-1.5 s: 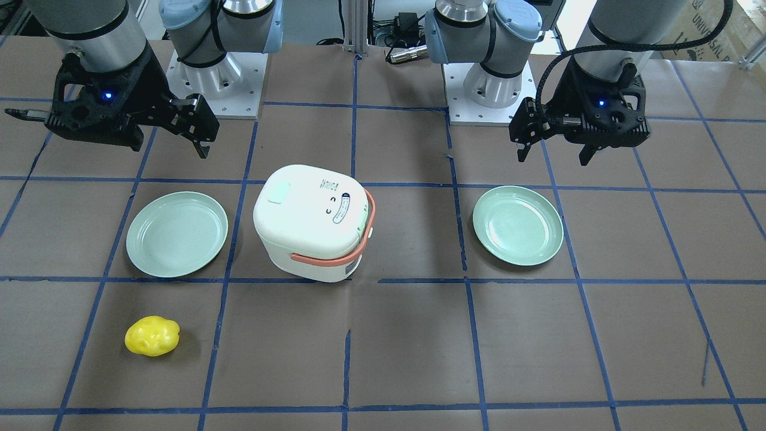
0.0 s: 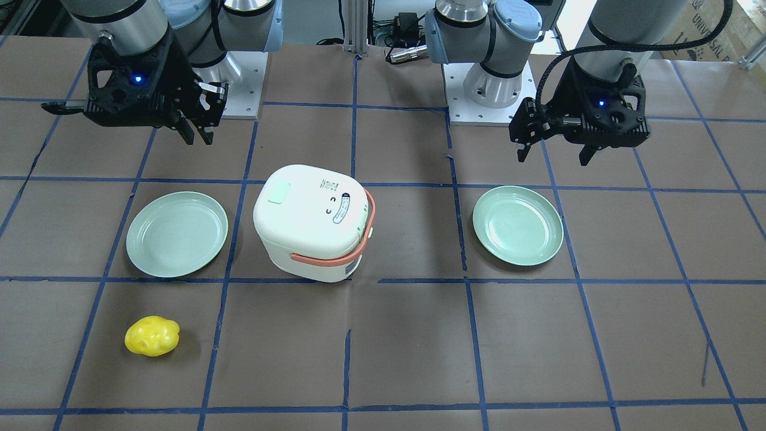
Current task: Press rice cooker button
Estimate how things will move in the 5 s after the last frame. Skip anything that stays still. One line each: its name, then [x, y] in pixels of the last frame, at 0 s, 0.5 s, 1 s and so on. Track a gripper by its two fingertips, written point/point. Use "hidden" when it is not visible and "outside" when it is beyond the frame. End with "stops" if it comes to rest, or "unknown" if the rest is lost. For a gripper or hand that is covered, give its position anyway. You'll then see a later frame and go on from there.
robot's right gripper: [210, 140]/[190, 141] [227, 149]/[227, 149] [256, 163]/[255, 163] [263, 174]/[263, 174] [273, 183]/[272, 183] [278, 187]/[277, 187] [278, 192]/[277, 192] [278, 196]/[278, 196] stops

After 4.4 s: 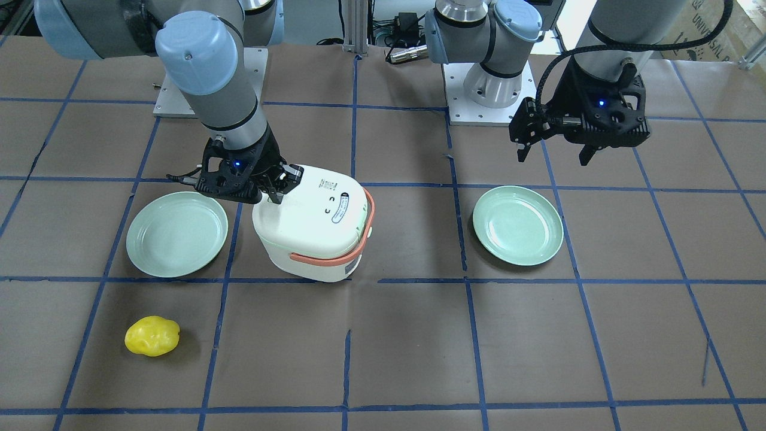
robot's right gripper: [276, 198]/[276, 198] [276, 199]/[276, 198] [278, 197]/[275, 197] [266, 183]/[258, 182] [211, 171]/[197, 170] [165, 132]/[107, 131] [191, 135]/[121, 138] [201, 136]/[134, 140] stops

